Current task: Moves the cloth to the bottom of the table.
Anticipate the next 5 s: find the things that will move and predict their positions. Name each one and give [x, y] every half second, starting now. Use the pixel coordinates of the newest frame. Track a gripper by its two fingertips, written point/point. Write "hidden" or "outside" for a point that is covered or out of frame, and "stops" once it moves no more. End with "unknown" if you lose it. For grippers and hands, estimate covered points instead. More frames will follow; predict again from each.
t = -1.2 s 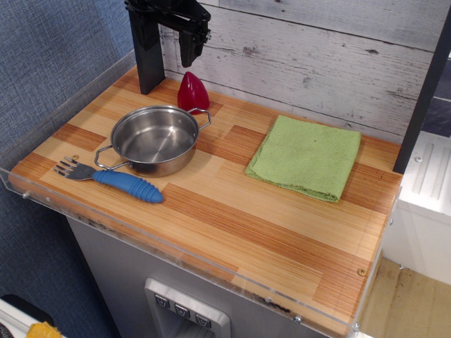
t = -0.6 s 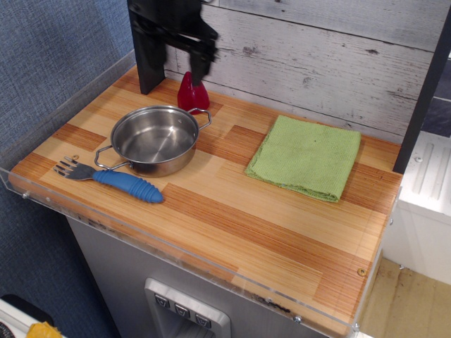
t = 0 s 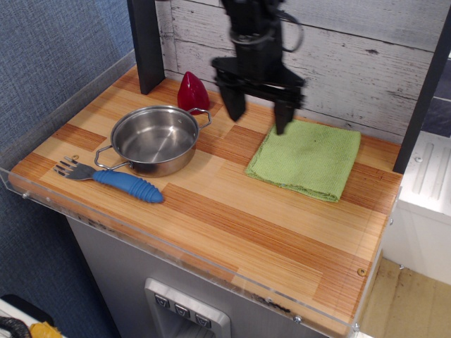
green folded cloth: [306, 157] [306, 157] [306, 157] [305, 158] [303, 162] [298, 173] [283, 195] [266, 211] [249, 225] [237, 232] [234, 232]
black robot gripper: [236, 120]/[280, 134] [271, 119]/[317, 135] [276, 135]/[322, 150] [277, 149]/[322, 165] [275, 162]/[319, 178] [269, 174]/[313, 193] [253, 194]/[297, 215] [235, 207]/[278, 231] [218, 219]/[260, 244] [205, 225]/[247, 251] [203, 217]/[246, 245]

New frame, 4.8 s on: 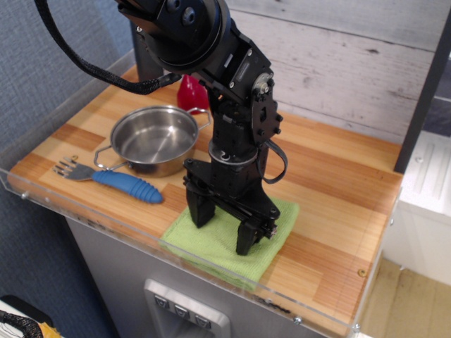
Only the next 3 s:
green folded cloth: [231, 235] [237, 228] stops
black robot gripper: [199, 227]/[241, 255] [208, 203]/[253, 231] [215, 183]/[262, 212] [238, 166]/[288, 198] [271, 152]/[325, 187] [285, 163]/[354, 196] [285, 191]/[378, 217]

